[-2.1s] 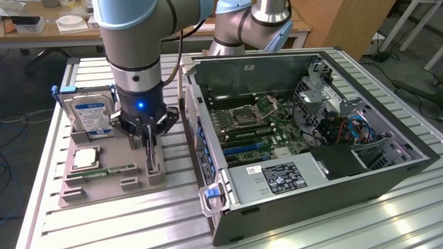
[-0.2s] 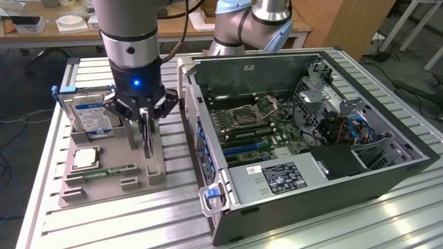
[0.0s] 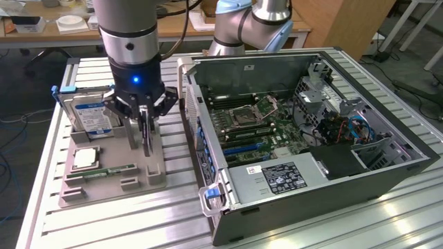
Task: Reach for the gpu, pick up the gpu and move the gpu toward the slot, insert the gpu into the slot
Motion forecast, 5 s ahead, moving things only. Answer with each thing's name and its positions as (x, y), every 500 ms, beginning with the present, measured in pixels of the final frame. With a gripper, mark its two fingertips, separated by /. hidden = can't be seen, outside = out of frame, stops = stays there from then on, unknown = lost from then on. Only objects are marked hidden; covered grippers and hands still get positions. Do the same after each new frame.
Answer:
graphics card: (147, 130) (146, 128) (145, 123) (144, 117) (143, 111) (142, 106) (141, 102) (141, 101) (141, 101) (141, 98) (141, 96)
gripper: (151, 128)/(143, 129) (151, 126)/(142, 127) (150, 123)/(141, 124) (149, 118)/(140, 119) (148, 112)/(139, 113) (147, 106)/(138, 107) (147, 102)/(137, 103) (146, 102)/(137, 103) (146, 102)/(137, 103) (146, 101)/(137, 102) (146, 98)/(136, 99)

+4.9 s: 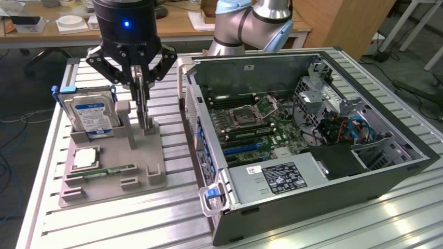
graphics card: (141, 97) (140, 93) (139, 88) (138, 84) (138, 80) (137, 78) (138, 77) (145, 77) (151, 76) (157, 76) (163, 76)
gripper: (146, 99)/(136, 100) (145, 95)/(136, 96) (145, 91)/(135, 92) (144, 87)/(134, 88) (143, 84)/(133, 85) (143, 81)/(133, 82) (143, 81)/(133, 81) (152, 80)/(142, 81) (160, 80)/(150, 81) (164, 80)/(154, 81) (167, 80)/(158, 81)

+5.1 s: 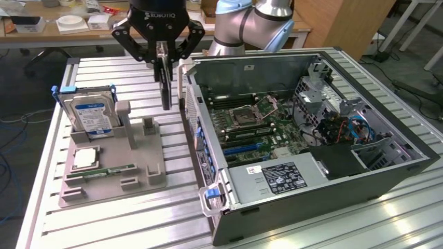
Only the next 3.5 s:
graphics card: (165, 76) (174, 76) (184, 75) (193, 74) (203, 74) (214, 73) (224, 72) (233, 72)
gripper: (168, 80)/(158, 81) (173, 80)/(163, 81) (182, 79)/(172, 80) (193, 78)/(184, 79) (203, 77)/(194, 78) (213, 76)/(205, 77) (224, 75)/(215, 76) (233, 74)/(225, 75)

